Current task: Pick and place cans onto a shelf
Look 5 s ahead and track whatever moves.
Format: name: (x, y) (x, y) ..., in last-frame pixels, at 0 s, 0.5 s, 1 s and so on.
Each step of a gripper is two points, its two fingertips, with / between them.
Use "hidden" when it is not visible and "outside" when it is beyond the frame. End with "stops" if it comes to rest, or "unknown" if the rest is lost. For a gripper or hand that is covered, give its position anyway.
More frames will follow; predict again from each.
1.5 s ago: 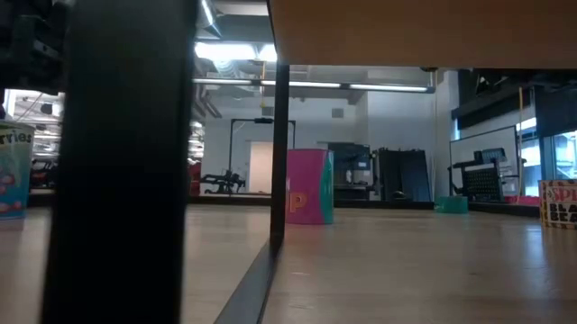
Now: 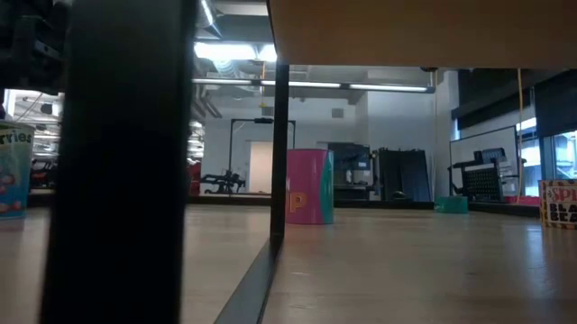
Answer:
right gripper: outside outside outside outside outside outside outside outside (357, 131)/(362, 132) (382, 135)/(390, 136) (415, 156)/(424, 153)

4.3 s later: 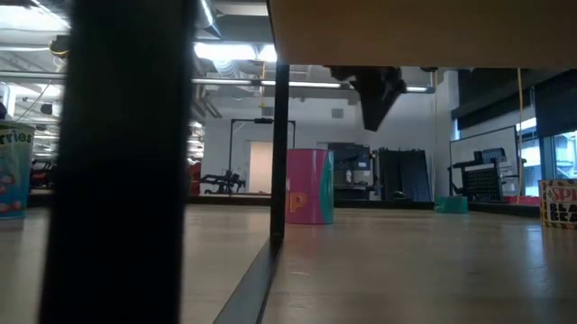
right gripper: (367, 129)/(374, 131) (405, 145)/(414, 143) (430, 172)/(440, 168) (430, 162)/(441, 160) (429, 152)/(441, 151) (430, 149)/(443, 148) (434, 172)/(446, 171) (431, 176)/(444, 175) (434, 183)/(446, 182) (437, 197)/(450, 194) (436, 202)/(449, 197)

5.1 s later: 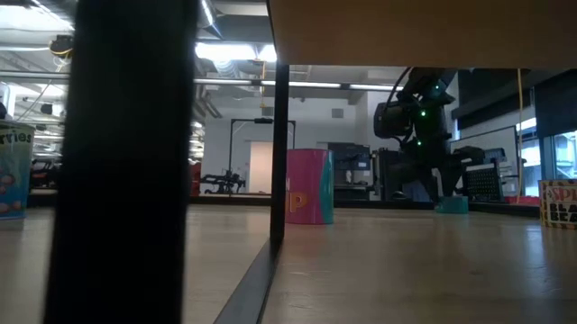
short teal can: (452, 204) (460, 203) (456, 199) (433, 168) (409, 99) hidden hidden hidden hidden hidden hidden
right gripper: (436, 202)/(449, 198) (442, 201)/(446, 199) (438, 198)/(443, 195) (419, 165)/(423, 163) (398, 92)/(403, 89) outside outside outside outside outside outside

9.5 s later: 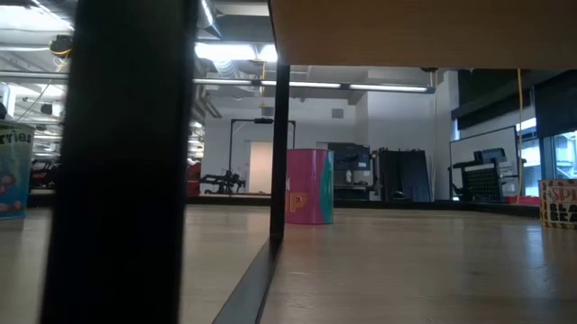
left gripper: outside outside outside outside outside outside outside (264, 62)/(268, 59) (267, 124)/(270, 122) (262, 151)/(264, 149) (261, 145)/(265, 143)

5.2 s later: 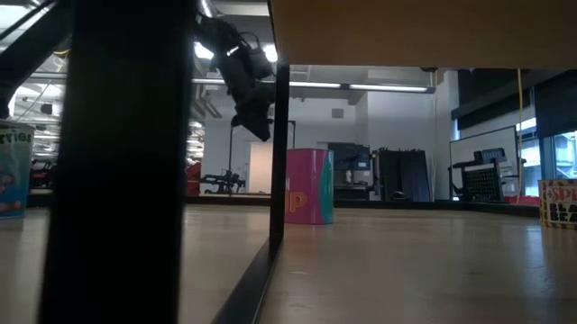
left gripper: (264, 140)/(268, 138) (268, 170)/(271, 167) (266, 171)/(269, 168) (263, 172)/(266, 170) (250, 173)/(255, 173) (252, 162)/(258, 163) (255, 152)/(261, 153) (256, 157)/(263, 157) (258, 169)/(265, 168) (259, 167)/(264, 165) (266, 167)/(269, 165)

